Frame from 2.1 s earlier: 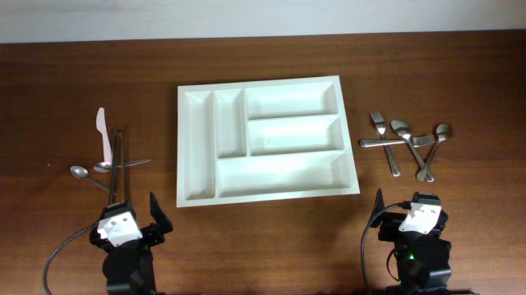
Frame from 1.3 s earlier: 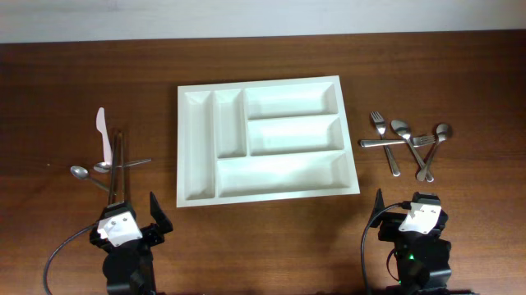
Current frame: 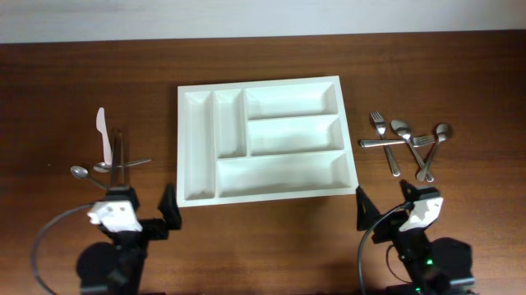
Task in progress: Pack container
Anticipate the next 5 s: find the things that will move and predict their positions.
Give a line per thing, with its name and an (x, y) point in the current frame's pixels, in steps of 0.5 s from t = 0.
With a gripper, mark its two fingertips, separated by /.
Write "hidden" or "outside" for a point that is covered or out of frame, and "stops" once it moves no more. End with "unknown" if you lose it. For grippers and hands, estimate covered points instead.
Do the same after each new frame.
large metal spoon: (435, 150) (435, 150) (435, 150) (435, 150) (435, 150) (435, 151) (439, 153) (435, 140) (368, 87) (292, 93) (299, 102)
robot's left gripper: (123, 184)/(170, 181) (118, 161)/(163, 154) (122, 162)/(164, 156) stops
robot's right gripper: (360, 187)/(401, 180) (393, 123)/(445, 124) (418, 124)/(457, 137) (441, 139)/(469, 156) (427, 151)/(449, 164) (433, 152)/(446, 159) (438, 156)/(443, 159) (454, 142)/(454, 142) (348, 83)/(348, 83) (288, 96)/(288, 95) (292, 96)/(292, 96)

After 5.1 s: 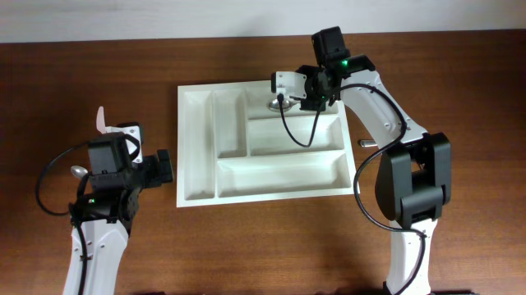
large metal spoon: hidden hidden (410, 147) (410, 147) (410, 147) (413, 150) (417, 155) (379, 82) (329, 92) (287, 103) (283, 111)
robot's right gripper: (292, 96)/(292, 95) (355, 65)/(390, 41) (422, 105)/(453, 111) (403, 142)/(424, 145) (400, 151)/(418, 151) (409, 155)/(410, 155) (417, 157)/(417, 157) (361, 75)/(362, 75) (290, 94)/(290, 93) (293, 103)/(293, 93) (316, 64)/(337, 43)

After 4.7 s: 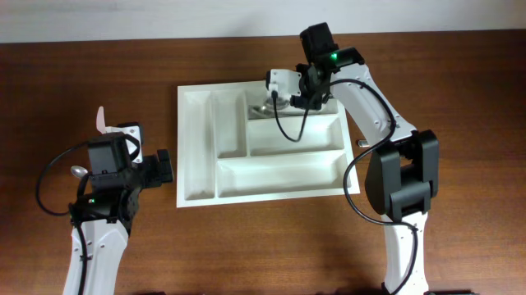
metal fork: (397, 142) (397, 142) (397, 142) (397, 142) (397, 142) (397, 142) (394, 129) (364, 83) (301, 118) (299, 127) (297, 136)
robot's right gripper: (293, 102)/(294, 88) (393, 43)/(435, 36) (404, 114)/(426, 125) (402, 125)/(412, 139) (392, 135)/(401, 148) (394, 142)/(395, 143) (396, 143)/(397, 143) (354, 63)/(355, 63) (295, 120)/(295, 120) (290, 135)/(290, 134) (291, 121)/(292, 116)

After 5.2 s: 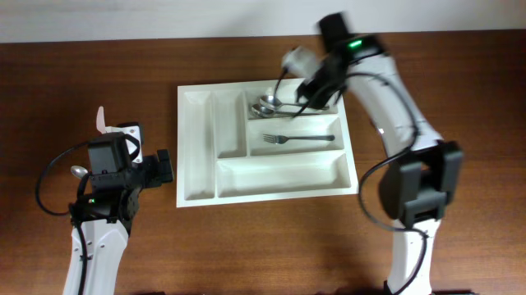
metal fork: (385, 143) (385, 143) (385, 143) (383, 143) (382, 141) (389, 122) (356, 124) (321, 127) (296, 133) (290, 143) (288, 148)
robot's right gripper: (301, 100)/(311, 88) (380, 94)/(400, 99) (384, 134)/(403, 136) (374, 139)/(391, 138) (380, 140)/(381, 140) (389, 119)/(389, 119) (352, 84)/(352, 84) (301, 125)/(301, 125) (290, 132)/(290, 132) (288, 144)/(289, 134) (302, 80)/(313, 69)

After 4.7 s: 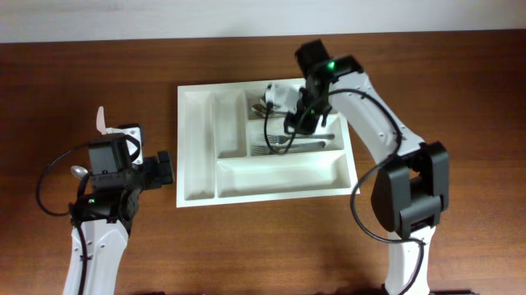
long metal tongs: hidden hidden hidden hidden (118, 170) (118, 170) (120, 169) (125, 168) (115, 154) (121, 137) (187, 114)
robot's left gripper: (123, 166)/(165, 159) (123, 165)/(165, 159) (134, 167)/(174, 161) (93, 170)/(136, 156) (96, 144)/(130, 134) (107, 147)/(137, 140) (111, 146)/(134, 141) (122, 142)/(125, 142) (119, 143)/(123, 142) (124, 103)/(129, 102) (193, 79)/(198, 79)
robot's right gripper: (287, 130)/(291, 118) (346, 52)/(379, 35) (419, 40)/(468, 40) stops

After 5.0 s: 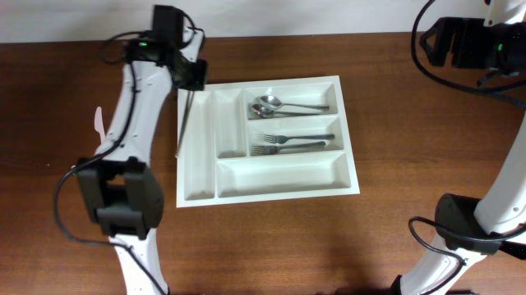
long metal tongs: (187, 114) (190, 130) (217, 138) (257, 158) (274, 169) (275, 178) (275, 183) stops
robot's left gripper: (193, 79)/(198, 79) (195, 104)/(201, 105) (240, 111)/(244, 114) (292, 144)/(294, 149) (306, 166)/(308, 172) (298, 154)/(303, 171) (128, 69)/(174, 83) (74, 139)/(102, 126) (89, 144)/(110, 134) (96, 145)/(109, 139) (104, 145)/(105, 144)

